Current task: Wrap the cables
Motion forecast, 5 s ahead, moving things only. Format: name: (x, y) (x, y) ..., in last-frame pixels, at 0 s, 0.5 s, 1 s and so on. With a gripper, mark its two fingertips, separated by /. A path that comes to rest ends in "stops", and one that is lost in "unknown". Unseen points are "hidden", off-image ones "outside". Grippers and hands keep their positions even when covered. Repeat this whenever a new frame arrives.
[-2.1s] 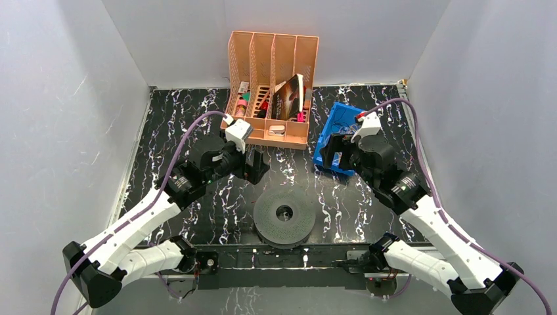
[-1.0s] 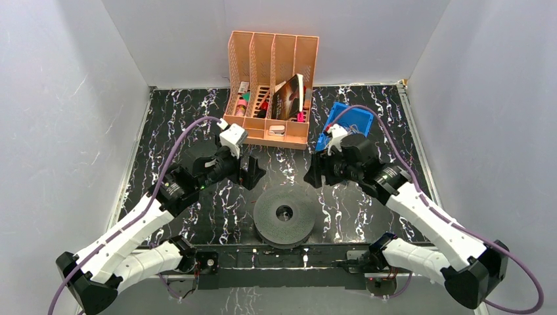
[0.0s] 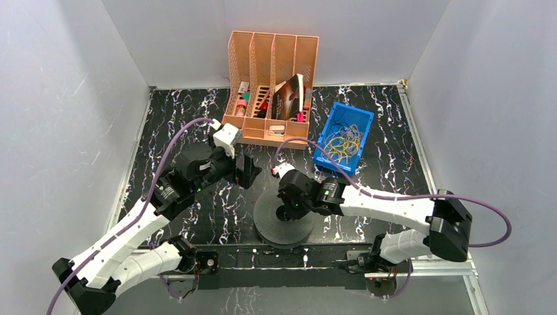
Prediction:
dark grey spool: (284, 216) (284, 216) (279, 212) (265, 199) (258, 177) stops
robot's left gripper: (239, 154)/(262, 168) (232, 153)/(256, 165) (224, 151)/(250, 161) (219, 150)/(246, 159) (213, 149)/(240, 156) (211, 148)/(239, 156) (211, 149)/(238, 156) (213, 149)/(241, 157) stops
robot's right gripper: (288, 213)/(288, 213) (286, 214)/(286, 214) (277, 208)/(277, 208) (263, 194)/(263, 194) (258, 178)/(258, 178) (255, 168)/(255, 168) (261, 144)/(268, 142) (327, 135)/(344, 137) (358, 148)/(376, 153) (354, 150)/(367, 155) (356, 153)/(358, 154)

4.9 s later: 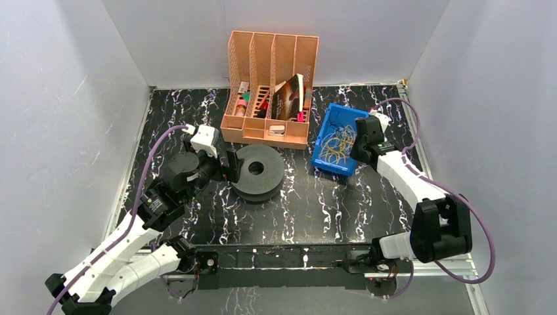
blue plastic bin: (341, 140) (338, 150) (331, 151) stops
thin black cable: (339, 137) (336, 147) (330, 148) (329, 148) (329, 148) (329, 148) (329, 148) (328, 143) (325, 116) (322, 95) (321, 75)
robot's right gripper: (356, 154)/(358, 155) (355, 166)/(357, 167) (346, 166)/(349, 167) (341, 149)/(353, 154) (334, 139)/(346, 142) (332, 145)/(342, 148) (336, 148)/(336, 148) (340, 126)/(340, 126) (341, 93)/(341, 93) (346, 70)/(346, 70) (360, 52)/(360, 52)

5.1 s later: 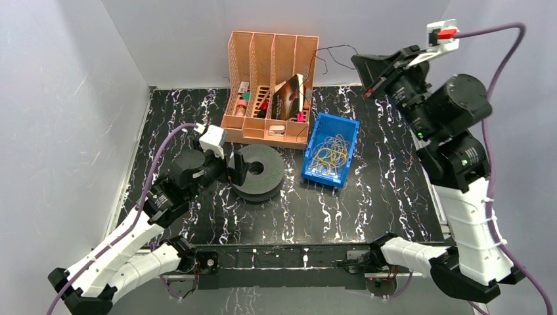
thin black cable: (320, 71) (338, 49) (321, 94) (300, 149) (289, 174) (286, 187) (288, 191) (289, 191) (291, 193) (288, 202) (285, 213)
robot's left gripper: (224, 153)/(250, 163) (223, 153)/(249, 162) (224, 153)/(249, 164) (220, 139)/(245, 156) (245, 151)/(263, 162) (261, 158)/(270, 157) (274, 158)/(276, 155) (278, 159)/(278, 159) (279, 163)/(280, 163) (279, 169)/(279, 170) (277, 187)/(278, 187)
robot's right gripper: (355, 55)/(355, 55) (391, 42)/(391, 42) (379, 66)/(379, 66) (331, 115)/(331, 115) (318, 139)/(318, 139) (318, 148)/(318, 148) (318, 154)/(318, 154) (318, 154)/(318, 154) (323, 160)/(326, 152) (312, 178)/(317, 163) (295, 184)/(295, 174)

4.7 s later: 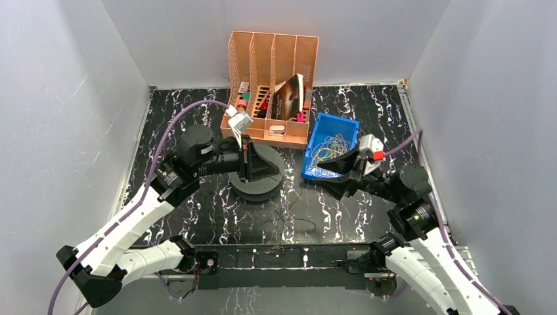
thin black cable: (288, 207) (284, 215) (282, 220) (280, 221) (278, 217) (278, 213) (278, 214) (278, 215) (283, 211) (288, 207) (287, 207)
robot's left gripper: (279, 171)/(279, 171) (277, 187)/(278, 188) (277, 193)/(277, 194) (277, 195)/(277, 195) (273, 186)/(275, 200) (272, 181)/(276, 197) (282, 178)/(281, 188) (279, 188)/(279, 188) (264, 193)/(264, 194) (261, 202)/(261, 203) (259, 200)/(262, 205)
robot's right gripper: (311, 178)/(316, 164) (294, 185)/(294, 175) (282, 201)/(280, 189) (274, 200)/(274, 200) (283, 199)/(283, 199) (285, 199)/(285, 199) (279, 204)/(279, 204) (280, 202)/(280, 202) (296, 178)/(296, 178) (296, 163)/(296, 163) (296, 157)/(296, 157)

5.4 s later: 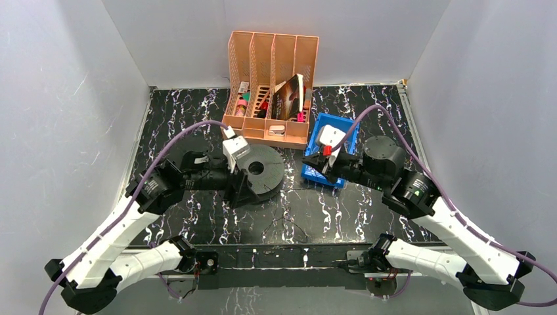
dark grey spool: (257, 173) (257, 173) (257, 173) (256, 173) (256, 173) (256, 173) (252, 170) (247, 166) stops
thin black cable: (287, 207) (292, 207) (298, 206) (305, 204) stops
robot's left gripper: (252, 187)/(260, 199) (241, 167)/(256, 182) (246, 164)/(262, 178) (253, 170)/(272, 184) (251, 176)/(271, 193) (260, 174)/(277, 191) (265, 169)/(276, 180) (267, 168)/(270, 172) (257, 152)/(258, 153) (247, 152)/(263, 162) (252, 165)/(268, 180)
robot's right gripper: (302, 159)/(302, 159) (316, 168)/(316, 168) (347, 149)/(347, 149) (339, 160)/(339, 160) (332, 173)/(332, 173) (336, 178)/(336, 178) (338, 178)/(338, 178) (338, 178)/(338, 178) (336, 179)/(336, 179) stops

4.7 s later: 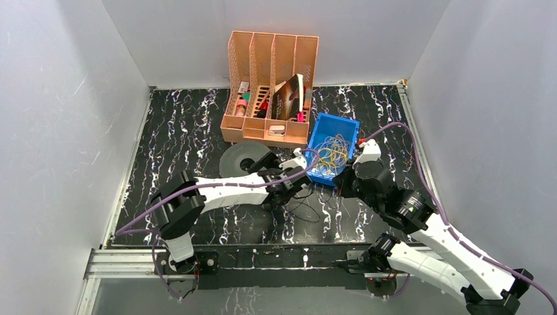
dark grey spool: (247, 168) (247, 168) (243, 165) (250, 166) (252, 172) (250, 185) (256, 189) (262, 191) (264, 191) (264, 188) (268, 182)
thin black cable: (307, 204) (307, 204) (307, 204) (305, 204) (302, 204) (294, 207) (289, 211) (285, 214) (281, 214) stops
robot's left gripper: (252, 165)/(269, 180) (251, 165)/(265, 178) (251, 165)/(254, 167) (248, 158)/(249, 158) (245, 160)/(246, 161) (246, 174)/(246, 174) (249, 182)/(250, 182) (251, 181)/(252, 181) (250, 181)/(253, 182) (248, 177)/(256, 180) (252, 174)/(265, 179)
robot's right gripper: (334, 179)/(334, 179) (334, 180)/(334, 180) (333, 181)/(333, 181) (331, 181)/(331, 181) (322, 180)/(322, 180) (313, 175)/(313, 175) (304, 176)/(304, 176) (290, 174)/(290, 174) (284, 168)/(284, 168) (281, 170)/(281, 170) (282, 172)/(282, 172)

